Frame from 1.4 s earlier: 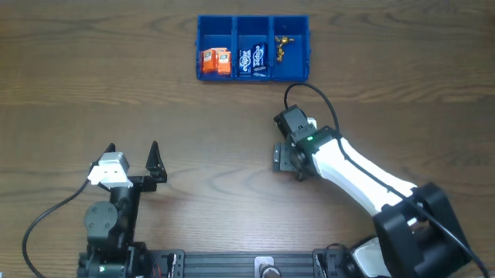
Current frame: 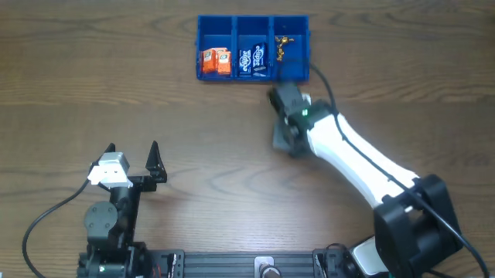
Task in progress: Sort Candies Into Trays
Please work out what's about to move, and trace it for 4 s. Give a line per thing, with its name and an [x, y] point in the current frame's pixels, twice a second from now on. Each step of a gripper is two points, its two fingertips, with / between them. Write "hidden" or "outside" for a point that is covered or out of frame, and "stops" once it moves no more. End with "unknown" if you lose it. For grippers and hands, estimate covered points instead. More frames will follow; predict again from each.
robot's right gripper: [288, 143]/[293, 143] [289, 27]/[295, 27] [288, 33]/[295, 33] [277, 36]/[313, 37] [349, 57]/[397, 63] [357, 126]/[400, 132] [345, 139]/[387, 141] [341, 141]/[384, 140] [341, 141]/[383, 139]

